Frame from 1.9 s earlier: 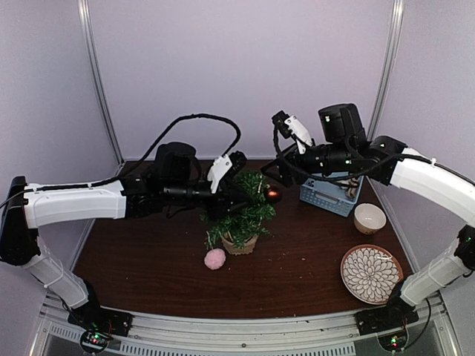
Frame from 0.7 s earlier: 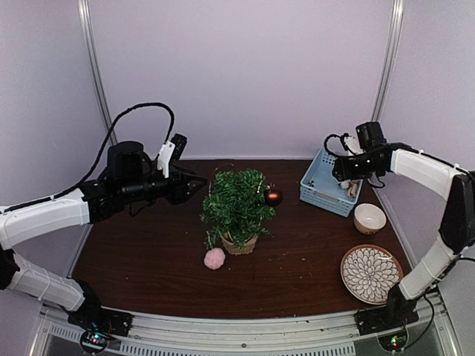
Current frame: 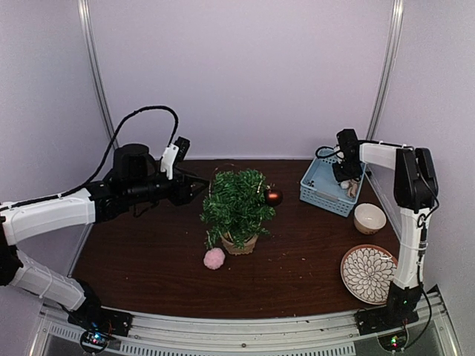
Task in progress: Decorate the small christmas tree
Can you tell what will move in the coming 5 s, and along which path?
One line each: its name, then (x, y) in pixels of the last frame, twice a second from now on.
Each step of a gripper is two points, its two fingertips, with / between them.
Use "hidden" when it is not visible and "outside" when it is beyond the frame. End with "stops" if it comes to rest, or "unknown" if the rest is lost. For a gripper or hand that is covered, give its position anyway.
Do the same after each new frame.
white cotton boll ornament: (344, 182) hidden (340, 169) hidden hidden hidden (330, 163) (312, 149) (255, 170) (231, 188) (226, 198)
robot's left gripper: (198, 178)/(208, 184) (198, 177)/(209, 183) (198, 177)/(208, 183) (197, 175)/(207, 181) (197, 175)/(207, 181) (197, 175)/(207, 181) (197, 175)/(207, 181) (192, 174)/(202, 180) (187, 176)/(199, 181) (183, 177)/(195, 181) (181, 176)/(193, 181)
robot's right gripper: (340, 178)/(349, 176) (341, 183)/(346, 182) (340, 176)/(340, 176) (331, 176)/(331, 176) (325, 188)/(333, 187) (325, 190)/(330, 189) (331, 178)/(331, 178) (316, 155)/(316, 155) (255, 172)/(255, 172) (235, 186)/(235, 186) (235, 200)/(235, 199)

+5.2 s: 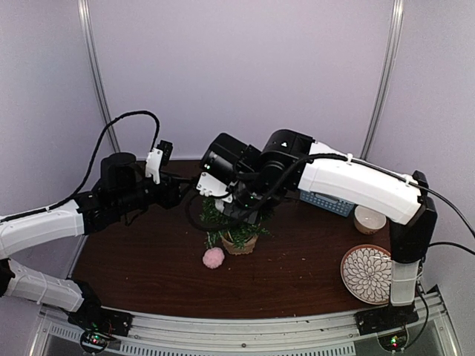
robot's left gripper: (181, 178)/(193, 183) (181, 178)/(193, 183) (182, 180)/(197, 191) (197, 188)/(210, 201) (206, 188)/(220, 200) (207, 185)/(222, 197) (192, 178)/(205, 188) (179, 208)/(185, 209) (195, 222)/(199, 222) (211, 235)/(214, 235) (218, 232)/(221, 232)
robot's right gripper: (236, 205)/(238, 200) (235, 208)/(240, 193) (235, 196)/(243, 179) (264, 163)/(276, 150) (283, 163)/(296, 153) (284, 168)/(296, 159) (300, 170)/(311, 167) (285, 207)/(293, 207) (273, 216)/(279, 218) (264, 219)/(267, 222) (261, 221)/(264, 225)

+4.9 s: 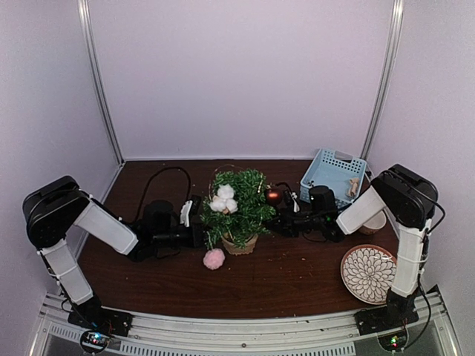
white cotton boll ornament: (224, 200) (222, 200) (222, 200) (222, 200) (222, 200) (222, 200) (222, 200) (220, 197) (217, 192) (218, 185) (230, 177)
shiny red bauble: (273, 197) (272, 199) (272, 202) (272, 202) (272, 202) (272, 202) (272, 202) (270, 204) (261, 207) (250, 210) (227, 210)
pink pompom ornament: (214, 259) (211, 258) (211, 254) (212, 254) (212, 254) (212, 254) (212, 254) (207, 251) (203, 242) (201, 234) hidden
robot's left gripper: (217, 233)/(220, 233) (221, 230)/(223, 230) (224, 222)/(227, 222) (195, 203)/(204, 202) (175, 208)/(191, 216) (185, 219)/(203, 234) (189, 210)/(207, 222) (186, 205)/(205, 214) (189, 198)/(207, 205) (198, 195)/(214, 200) (200, 188)/(215, 193)
robot's right gripper: (262, 222)/(265, 226) (258, 225)/(260, 229) (259, 230)/(262, 234) (273, 220)/(277, 225) (288, 199)/(292, 207) (286, 185)/(290, 193) (279, 182)/(282, 189) (274, 193)/(275, 197) (271, 204)/(272, 208) (263, 212)/(264, 216) (255, 220)/(256, 223)

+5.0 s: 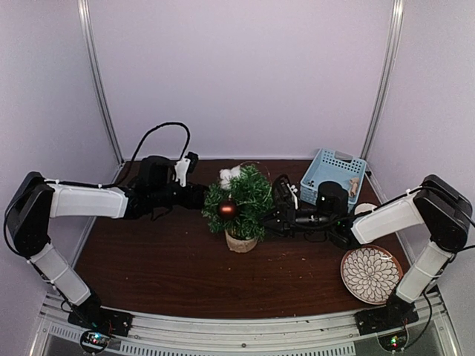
white cotton boll ornament: (230, 177) (226, 177) (229, 176) (230, 176) (229, 177) (228, 177) (231, 176) (234, 176) (235, 176) (237, 177) (241, 178)
shiny red bauble: (226, 210) (233, 211) (227, 211) (223, 211) (227, 211) (231, 211) (217, 209) (210, 206) (209, 206) (207, 205) (204, 202)
robot's left gripper: (200, 189)/(215, 193) (189, 180)/(207, 184) (171, 184)/(189, 188) (185, 210)/(198, 219) (202, 221)/(215, 230) (198, 213)/(213, 221) (192, 203)/(206, 209) (191, 201)/(205, 206) (192, 195)/(206, 200) (192, 196)/(206, 201) (183, 186)/(202, 191)
robot's right gripper: (255, 220)/(256, 223) (257, 214)/(258, 217) (249, 222)/(250, 225) (248, 218)/(249, 222) (257, 218)/(261, 221) (268, 221)/(274, 223) (281, 213)/(289, 213) (280, 204)/(289, 205) (271, 210)/(276, 211) (265, 220)/(268, 221) (261, 223)/(264, 224)

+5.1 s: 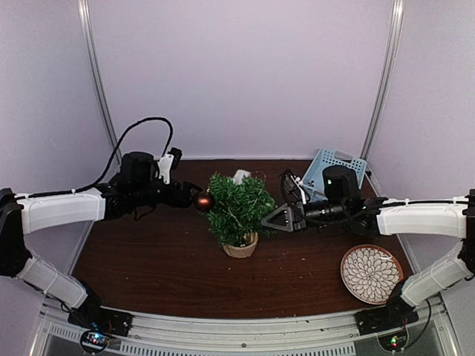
beige fabric bow: hidden (353, 187) (353, 187) (353, 187) (353, 187) (344, 184) (329, 152) (301, 154) (280, 187) (267, 213) (269, 217)
robot's left gripper: (181, 186)/(201, 191) (175, 186)/(197, 190) (174, 189)/(196, 193) (173, 192)/(195, 197) (173, 192)/(195, 197) (170, 190)/(192, 195) (158, 175)/(182, 182) (179, 169)/(194, 185) (219, 172)/(230, 210) (244, 192)/(247, 235) (247, 202)/(249, 223)
robot's right gripper: (262, 223)/(265, 223) (308, 177)/(316, 180) (338, 159)/(352, 156) (343, 179)/(355, 173) (349, 182)/(359, 178) (352, 177)/(352, 177) (338, 137)/(338, 137) (306, 141)/(306, 141) (284, 167)/(284, 167) (270, 198)/(270, 198) (268, 203)/(268, 203)

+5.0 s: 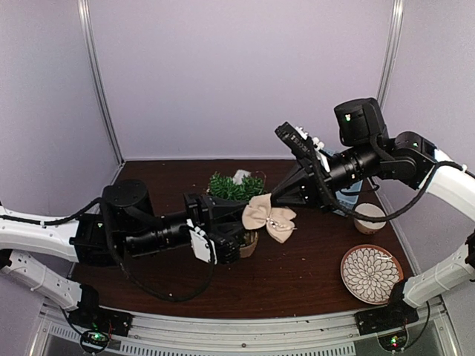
beige fabric bow: (269, 217) (266, 218) (261, 207) (254, 176) (260, 184) (263, 190) (256, 195) (248, 192) (251, 181) (260, 185) (260, 210)
robot's left gripper: (247, 204)/(249, 223) (251, 206)/(253, 225) (253, 215)/(253, 216) (242, 167)/(243, 168) (244, 175)/(245, 175) (249, 179)/(249, 179) (236, 176)/(249, 189) (200, 161)/(230, 181) (195, 160)/(226, 179) stops
robot's right gripper: (268, 203)/(268, 203) (265, 205)/(265, 205) (265, 210)/(262, 197) (297, 194)/(304, 164) (278, 201)/(286, 177) (268, 199)/(272, 182) (261, 193)/(262, 193) (254, 191)/(254, 191) (256, 180)/(256, 180) (275, 183)/(275, 182) (273, 214)/(273, 214)

